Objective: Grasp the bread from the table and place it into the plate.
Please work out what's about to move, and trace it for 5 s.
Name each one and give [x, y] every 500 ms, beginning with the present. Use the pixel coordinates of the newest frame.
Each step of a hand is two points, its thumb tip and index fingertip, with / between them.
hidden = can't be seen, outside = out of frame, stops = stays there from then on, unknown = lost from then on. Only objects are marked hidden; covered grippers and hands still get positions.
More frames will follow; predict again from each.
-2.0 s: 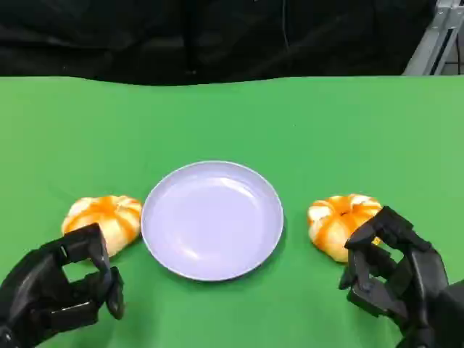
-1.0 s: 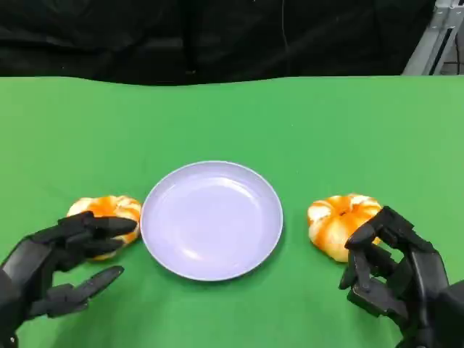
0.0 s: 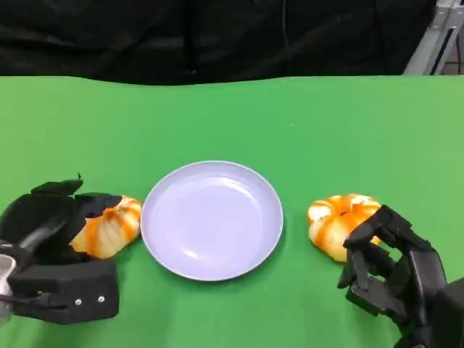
orange-striped bread roll: [102, 226] [103, 226] [103, 225] [104, 224] [104, 224] [104, 224] [102, 221] [100, 218] [100, 218] [100, 218] [104, 208]
left robot hand: [107, 264]/[121, 199] [109, 258]/[120, 202] [110, 252]/[119, 205] [111, 249]/[117, 205] [112, 249]/[117, 205] [112, 249]/[117, 205] [110, 244]/[113, 204] [109, 240]/[106, 204] [109, 240]/[106, 204] [109, 240]/[106, 204] [111, 235]/[108, 193]

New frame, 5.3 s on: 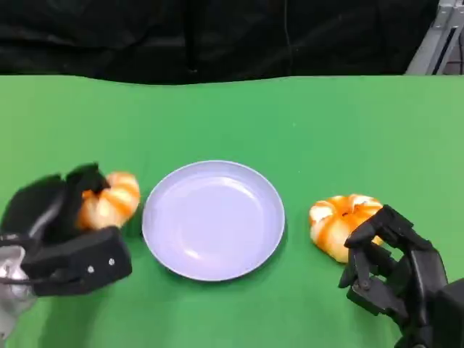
orange-striped bread roll: [106, 202] [116, 178] [116, 178] [122, 180] [137, 186] [179, 203] [187, 211] [188, 213] [191, 213] [195, 214] [199, 217]
left robot hand: [113, 231]/[109, 187] [122, 211]/[120, 162] [122, 211]/[120, 162] [127, 213]/[127, 164] [141, 220]/[143, 170] [178, 236]/[186, 188] [184, 244]/[194, 196] [186, 246]/[196, 199] [188, 243]/[200, 197] [191, 243]/[204, 198] [192, 244]/[210, 201]

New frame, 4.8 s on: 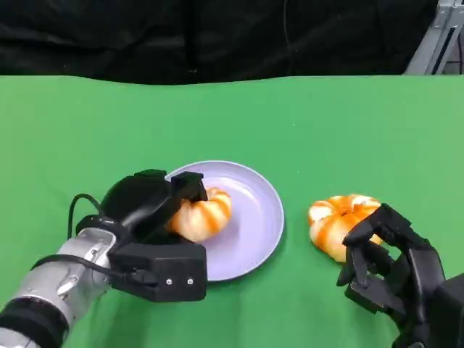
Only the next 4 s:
orange-striped bread roll: [197, 215] [202, 220] [204, 221] [204, 224] [205, 232] stops
left robot hand: [193, 244]/[207, 199] [191, 244]/[214, 204] [191, 245]/[216, 202] [192, 249]/[220, 196] [195, 256]/[218, 191] [186, 252]/[208, 189] [145, 256]/[155, 221] [106, 308]/[100, 271] [103, 315]/[90, 283]

